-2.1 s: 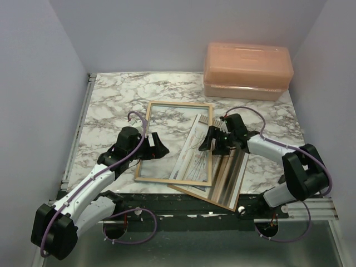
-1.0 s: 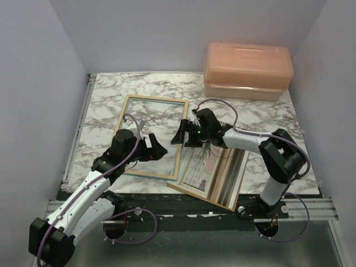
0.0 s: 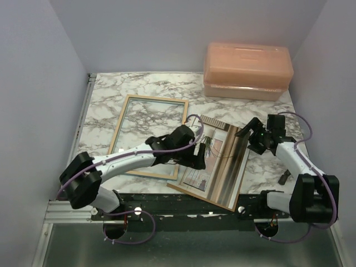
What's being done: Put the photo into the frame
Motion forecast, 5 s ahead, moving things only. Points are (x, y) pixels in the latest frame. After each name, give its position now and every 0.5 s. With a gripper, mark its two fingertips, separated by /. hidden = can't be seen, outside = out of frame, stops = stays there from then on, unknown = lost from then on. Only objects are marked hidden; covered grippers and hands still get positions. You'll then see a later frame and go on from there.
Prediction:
photo print with white back: (214, 159) (214, 159) (214, 159) (214, 159) (214, 159) (213, 158) (223, 148) (235, 136) (242, 127) (248, 120) (261, 115)
robot's left gripper: (190, 162)/(205, 167) (197, 173)/(209, 179) (196, 175)/(206, 179) (196, 175)/(205, 179) (196, 175)/(205, 179) (196, 175)/(205, 179) (196, 168)/(210, 173) (194, 152)/(211, 158) (194, 144)/(212, 152) (192, 141)/(211, 149) (184, 142)/(204, 150)
robot's right gripper: (236, 134)/(248, 146) (242, 132)/(254, 144) (242, 125)/(255, 136) (241, 123)/(252, 132) (239, 125)/(250, 134) (240, 128)/(246, 134) (245, 133)/(245, 133) (258, 102)/(258, 102) (258, 97)/(258, 97) (275, 78)/(276, 78) (278, 72)/(278, 72)

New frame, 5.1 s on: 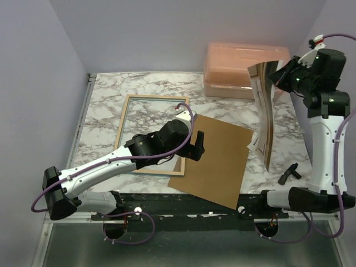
photo print with white back: (264, 114) (235, 132) (204, 141) (202, 141) (202, 141) (203, 140) (203, 140) (204, 140) (202, 139) (196, 139) (190, 139)
robot's left gripper: (183, 142)/(203, 150) (172, 145)/(192, 149) (161, 151)/(181, 153) (161, 157)/(176, 155) (172, 156)/(179, 152) (179, 154)/(183, 151) (178, 150)/(178, 150) (172, 146)/(172, 145) (171, 151)/(178, 146) (175, 147)/(180, 142) (175, 144)/(176, 143)
robot's right gripper: (268, 76)/(268, 76) (207, 110)/(207, 110) (167, 120)/(175, 123) (179, 117)/(191, 123) (208, 133)/(222, 140) (210, 134)/(223, 142) (210, 135)/(223, 142) (220, 131)/(236, 137) (230, 129)/(246, 136) (219, 133)/(232, 140) (217, 141)/(229, 149)

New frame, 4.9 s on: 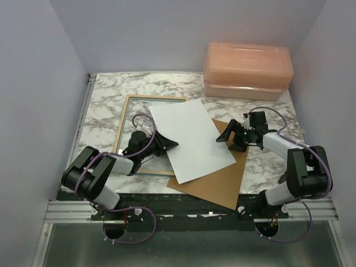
wooden picture frame: (153, 134) (153, 134) (153, 134) (153, 134) (153, 134) (156, 135) (172, 143) (182, 148) stops
photo print with white back: (191, 140) (186, 137) (162, 128) (139, 126) (132, 127) (135, 132) (141, 135) (146, 137) (154, 138) (168, 135) (180, 132)
robot's left gripper: (175, 145)/(177, 143) (170, 140)/(170, 140) (149, 124)/(149, 124) (121, 121)/(121, 121) (120, 124)/(121, 124) (125, 124)/(125, 124) (132, 126)/(133, 126) (136, 127)/(136, 127) (143, 129)/(144, 129) (166, 122)/(167, 122) (166, 136)/(166, 136)
robot's right gripper: (217, 140)/(229, 148) (217, 143)/(229, 151) (209, 137)/(223, 143) (182, 141)/(194, 143) (180, 141)/(183, 142) (187, 140)/(190, 140) (207, 148)/(210, 148) (216, 153)/(223, 153) (213, 148)/(229, 150) (218, 148)/(233, 154) (222, 143)/(237, 150)

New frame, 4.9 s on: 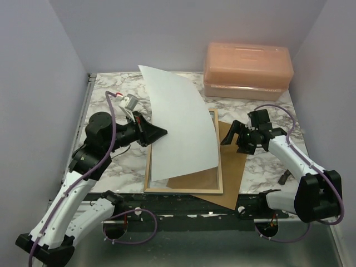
wooden picture frame: (184, 150) (184, 150) (184, 150) (184, 150) (184, 150) (184, 150) (184, 150) (182, 149) (167, 145) (146, 136) (133, 132)
photo print with white back: (181, 126) (179, 146) (180, 150) (184, 150) (188, 150) (188, 150) (186, 150) (182, 149) (167, 145) (146, 136) (133, 132)
robot's left gripper: (166, 129)/(167, 129) (160, 148)/(160, 148) (160, 148)/(160, 148) (166, 147)/(166, 147) (170, 147)/(170, 147) (169, 147)/(169, 147) (158, 146)/(173, 147) (149, 142)/(167, 144) (146, 137)/(165, 139) (147, 139)/(166, 142) (150, 140)/(167, 144)
robot's right gripper: (222, 143)/(237, 150) (223, 144)/(238, 151) (222, 145)/(237, 152) (221, 146)/(235, 154) (219, 149)/(232, 156) (216, 151)/(229, 159) (215, 152)/(227, 159) (208, 154)/(220, 161) (189, 154)/(201, 160) (162, 147)/(174, 152) (151, 147)/(164, 151)

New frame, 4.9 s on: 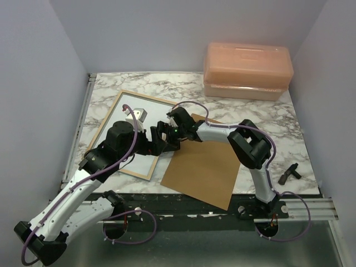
brown backing board: (207, 159) (209, 159) (209, 159) (209, 159) (209, 159) (205, 157) (194, 152) (187, 152) (181, 153) stops
robot's left gripper: (149, 140)/(166, 143) (158, 148)/(174, 151) (168, 154)/(183, 156) (174, 151)/(189, 152) (178, 151)/(192, 151) (175, 150)/(189, 149) (167, 146)/(182, 146) (147, 146)/(163, 145) (146, 146)/(161, 144) (149, 146)/(161, 143) (156, 139)/(166, 137)
robot's right gripper: (151, 147)/(163, 151) (170, 145)/(183, 150) (201, 142)/(215, 149) (232, 147)/(245, 160) (231, 152)/(243, 165) (227, 149)/(238, 161) (218, 146)/(229, 157) (202, 147)/(213, 157) stops

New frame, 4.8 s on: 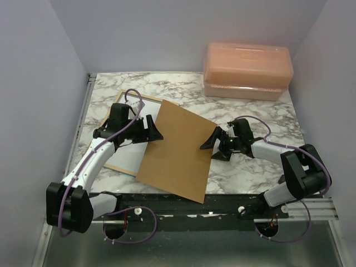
brown backing board: (180, 151) (182, 150) (183, 151) (176, 143) (176, 132) (180, 127) (183, 124) (193, 114) (211, 107) (223, 117) (225, 127)
robot's left gripper: (151, 139)/(163, 137) (161, 143)/(169, 141) (163, 144)/(163, 143) (158, 138)/(158, 138) (154, 128)/(154, 128) (153, 126)/(153, 126) (153, 123)/(153, 123) (147, 130)/(156, 126) (134, 133)/(150, 129) (147, 132)/(166, 131) (160, 131)/(179, 130)
robot's right gripper: (201, 148)/(212, 157) (201, 148)/(211, 157) (201, 149)/(212, 158) (209, 148)/(223, 155) (206, 144)/(215, 151) (208, 138)/(209, 142) (212, 135)/(212, 135) (214, 122)/(215, 122) (228, 110)/(228, 111) (236, 108)/(237, 108) (235, 123)/(236, 123)

